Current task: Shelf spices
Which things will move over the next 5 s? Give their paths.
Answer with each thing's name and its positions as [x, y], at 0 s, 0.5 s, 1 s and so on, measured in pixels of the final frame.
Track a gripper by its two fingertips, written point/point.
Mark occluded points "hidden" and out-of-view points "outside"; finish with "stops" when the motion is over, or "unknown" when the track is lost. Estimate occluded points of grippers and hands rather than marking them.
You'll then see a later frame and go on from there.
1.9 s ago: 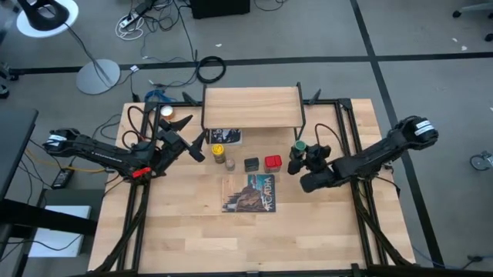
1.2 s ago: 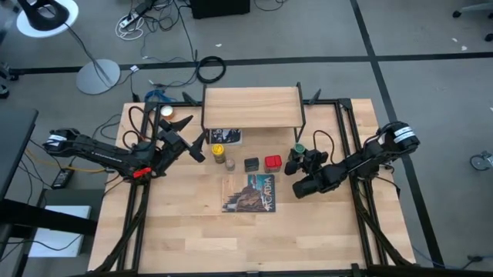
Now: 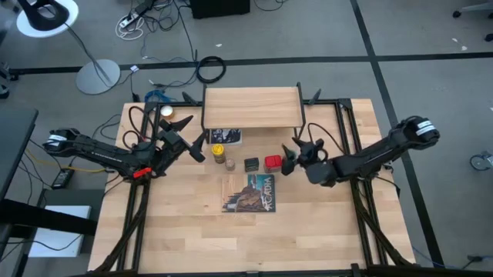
robot's left gripper: [193, 116]/[208, 129] [195, 117]/[209, 131] [202, 120]/[215, 135] [209, 123]/[219, 140] [201, 118]/[214, 134] [206, 129]/[217, 144] [221, 137]/[228, 152] [230, 143]/[232, 147] [233, 159]/[233, 160] [233, 159]/[236, 170] [236, 162]/[238, 175]
robot's right gripper: [282, 145]/[292, 138] [300, 121]/[306, 117] [316, 116]/[316, 116] [322, 127]/[322, 127] [324, 141]/[324, 141] stops

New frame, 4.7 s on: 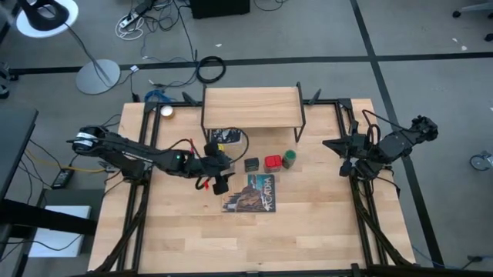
robot's left gripper: [232, 159]/[235, 172] [236, 162]/[235, 175] [230, 155]/[230, 167] [231, 160]/[231, 172] [231, 163]/[232, 171] [232, 157]/[233, 165] [234, 129]/[235, 138] [223, 103]/[225, 111] [214, 92]/[217, 99] [213, 91]/[216, 98] [211, 89]/[214, 96]

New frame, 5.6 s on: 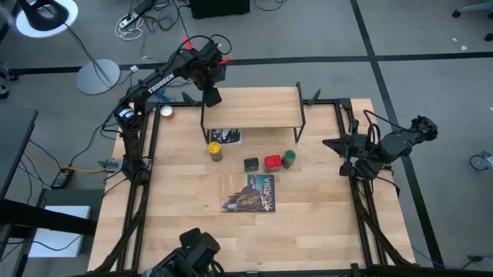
robot's left gripper: [212, 89]/[216, 97] [212, 89]/[217, 98] [213, 84]/[218, 94] [220, 82]/[224, 92] [215, 95]/[216, 96] [217, 88]/[217, 88] [247, 125]/[247, 125] [248, 149]/[249, 161] [251, 154]/[252, 168] [250, 158]/[251, 169] [251, 159]/[251, 165]

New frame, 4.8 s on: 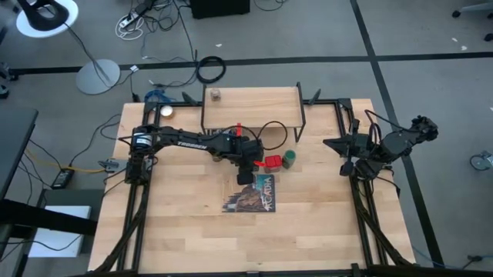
black spice tin: [251, 165] [252, 147] [246, 112] [237, 97] [233, 94] stops
robot's left gripper: [251, 161]/[251, 167] [256, 145]/[256, 151] [244, 105]/[245, 111] [235, 94]/[236, 99] [228, 88]/[230, 93] [229, 89]/[230, 94] [229, 90]/[230, 95] [228, 91]/[229, 100] [231, 83]/[233, 92] [232, 86]/[233, 94] [228, 93]/[228, 93]

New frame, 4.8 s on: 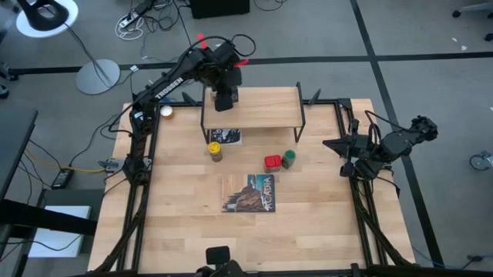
robot's left gripper: [231, 93]/[231, 95] [227, 94]/[227, 94] [227, 96]/[227, 96] [224, 95]/[224, 95] [223, 94]/[223, 94] [223, 95]/[223, 95] [241, 112]/[241, 113] [267, 138]/[267, 149] [262, 115]/[264, 132] [215, 89]/[222, 104] [202, 86]/[209, 101]
robot's right gripper: [323, 142]/[323, 142] [323, 142]/[323, 142] [323, 142]/[323, 142] [323, 142]/[323, 142] [323, 142]/[323, 142] [323, 142]/[323, 142] [323, 142]/[323, 142] [322, 148]/[322, 146] [296, 154]/[298, 140] [279, 166]/[278, 152] [276, 172]/[274, 159]

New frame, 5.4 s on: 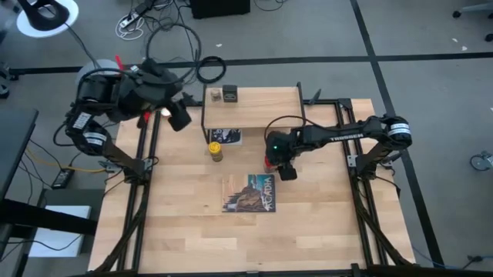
red-lidded spice container: [273, 164] [273, 164] [272, 164] [268, 161] [259, 136] [251, 100] [250, 95] [255, 92] [253, 97] [251, 103] [250, 105]
robot's left gripper: [184, 81]/[193, 95] [171, 88]/[181, 101] [188, 112]/[197, 122] [213, 139]/[217, 147] [216, 151]/[221, 161] stops
robot's right gripper: [275, 170]/[273, 157] [273, 167]/[270, 154] [275, 169]/[271, 157] [269, 167]/[267, 157] [257, 151]/[255, 139] [256, 104]/[257, 92] [251, 100]/[251, 89] [257, 95]/[258, 85] [253, 101]/[253, 91] [250, 106]/[250, 95] [246, 106]/[246, 93]

